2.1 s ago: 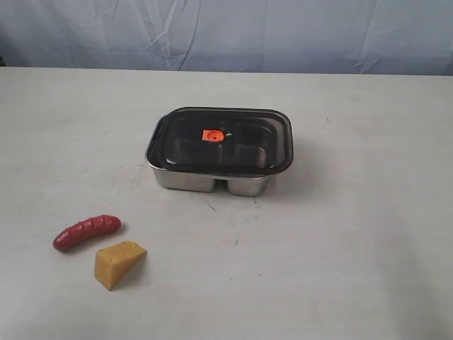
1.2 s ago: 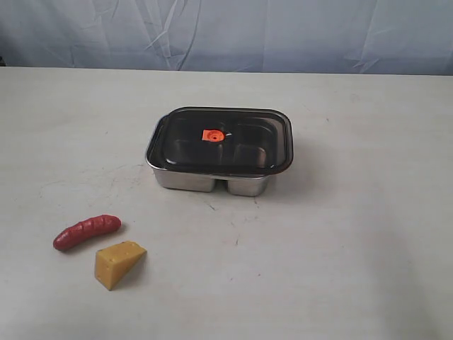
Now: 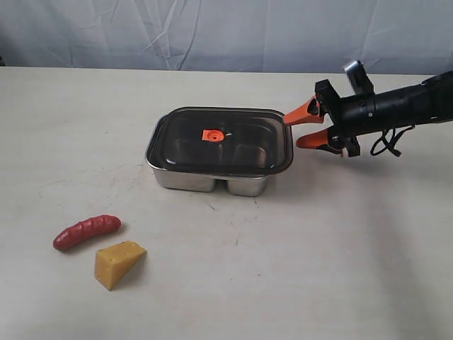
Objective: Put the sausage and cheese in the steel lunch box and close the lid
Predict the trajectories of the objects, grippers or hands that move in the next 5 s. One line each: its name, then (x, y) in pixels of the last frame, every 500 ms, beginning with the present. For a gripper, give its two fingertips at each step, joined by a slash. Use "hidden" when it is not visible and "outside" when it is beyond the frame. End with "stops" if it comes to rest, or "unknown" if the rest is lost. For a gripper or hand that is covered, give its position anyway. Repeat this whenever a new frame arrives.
dark translucent lid with orange valve: (224, 141) (224, 141) (223, 141) (228, 131) (243, 105) (258, 79) (339, 50) (377, 98) (340, 162) (302, 203) (297, 234)
robot's right gripper: (283, 116)/(297, 139) (272, 118)/(283, 142) (267, 138)/(272, 147) (268, 143)/(273, 151) (286, 106)/(289, 113) (298, 66)/(301, 73) (369, 18)/(375, 18) (431, 29)/(441, 22) (344, 164)/(350, 155) (273, 221)/(281, 211) (280, 284)/(291, 270)

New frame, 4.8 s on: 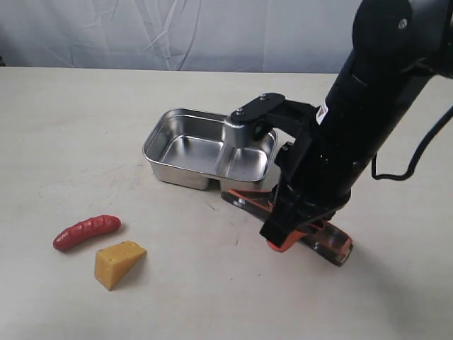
dark translucent lid with orange valve: (287, 226) (311, 247) (319, 264) stops
robot's left gripper: outside outside outside outside outside outside outside (29, 179)/(40, 186) (58, 199)/(77, 221) (69, 217)/(86, 237) (86, 225)/(96, 241)
robot's right gripper: (269, 253)/(278, 242) (289, 293)/(299, 279) (292, 301)/(307, 280) (267, 157)/(267, 157) (321, 117)/(321, 117) (323, 118)/(323, 118) stops

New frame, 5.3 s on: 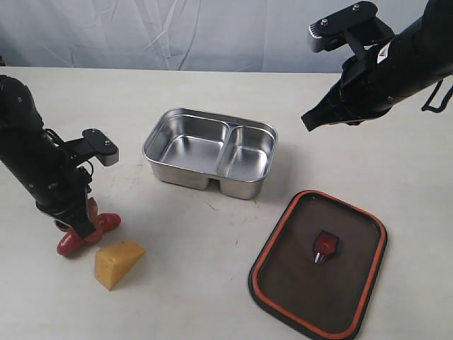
red sausage: (88, 233) (126, 176) (165, 119) (181, 133) (184, 145) stops
yellow cheese wedge: (118, 263) (118, 263) (118, 263) (118, 263) (118, 263) (118, 263) (118, 263) (117, 261) (116, 249) (130, 215) (186, 124)
robot's left gripper: (87, 226)/(97, 240) (101, 148)/(117, 160) (151, 93)/(165, 103) (174, 113)/(192, 128) (168, 138)/(186, 157) (111, 210)/(132, 223) (99, 251)/(122, 263) (102, 256)/(126, 268) (108, 248)/(129, 258) (127, 205)/(146, 214) (178, 100)/(197, 109)
robot's right gripper: (326, 118)/(326, 118) (326, 118)/(326, 118) (326, 118)/(326, 118) (326, 118)/(326, 118) (329, 125)/(329, 125) (330, 126)/(330, 126) (330, 126)/(330, 126) (330, 126)/(330, 126) (330, 126)/(330, 126) (330, 126)/(330, 126) (346, 122)/(346, 122)

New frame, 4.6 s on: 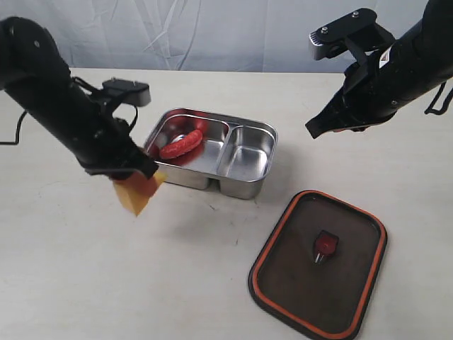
dark translucent lid with orange valve: (319, 264) (319, 264) (319, 264) (319, 264) (319, 264) (318, 264) (312, 255) (314, 239) (326, 221) (311, 184) (297, 170)
yellow cheese wedge: (138, 191) (197, 107) (237, 125) (242, 141) (247, 156) (250, 165) stops
robot's left gripper: (135, 178)/(154, 187) (193, 99)/(212, 108) (228, 115)/(246, 125) (228, 125)/(254, 139) (187, 132)/(188, 133) (173, 133)/(173, 133) (172, 134)/(173, 134) (182, 133)/(182, 133) (180, 108)/(186, 107) (187, 96)/(211, 83) (225, 114)/(250, 105)
robot's right gripper: (330, 126)/(330, 126) (361, 112)/(361, 112) (416, 101)/(416, 101) (413, 96)/(413, 96) (389, 172)/(415, 166) (350, 218)/(378, 214) (362, 229)/(372, 227) (382, 234)/(391, 232) (403, 191)/(414, 187) (376, 154)/(386, 151) (362, 138)/(371, 135)

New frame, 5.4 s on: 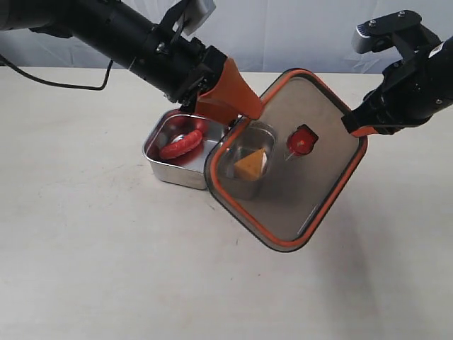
dark translucent lid with orange valve: (287, 160) (278, 145) (270, 130) (247, 110) (211, 70) (212, 91) (218, 114) (223, 135) stops
robot's left gripper: (237, 121)/(263, 114) (266, 131)/(272, 130) (261, 134)/(267, 134) (226, 109)/(231, 113) (189, 63)/(193, 70) (191, 80)/(191, 89) (195, 95)/(194, 104) (207, 145)/(206, 155) (207, 147)/(206, 158) (210, 147)/(209, 159) (211, 148)/(210, 160)
robot's right gripper: (350, 130)/(359, 127) (341, 120)/(350, 117) (334, 122)/(362, 111) (370, 80)/(404, 72) (402, 74)/(438, 68) (402, 65)/(439, 59) (400, 80)/(437, 73) (397, 76)/(433, 71) (342, 142)/(370, 157) (286, 127)/(299, 153) (280, 128)/(291, 154)

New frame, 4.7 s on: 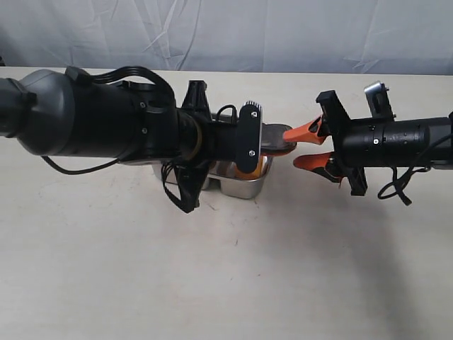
dark translucent lid with orange valve: (224, 135) (224, 135) (224, 135) (222, 139) (224, 142) (228, 144) (229, 145) stops
robot's left gripper: (209, 148)/(209, 160) (211, 149)/(211, 161) (209, 151)/(209, 164) (200, 144)/(202, 161) (174, 132)/(181, 178) (151, 88)/(179, 132) (102, 95)/(139, 107) (107, 99)/(142, 97) (102, 117)/(134, 110) (108, 121)/(139, 115) (107, 118)/(138, 113)
robot's right gripper: (281, 134)/(292, 160) (269, 122)/(280, 147) (261, 132)/(268, 146) (256, 127)/(262, 142) (262, 130)/(267, 140) (270, 130)/(276, 140) (271, 137)/(281, 148) (271, 140)/(283, 151) (271, 141)/(284, 152) (268, 147)/(282, 159) (264, 151)/(279, 162)

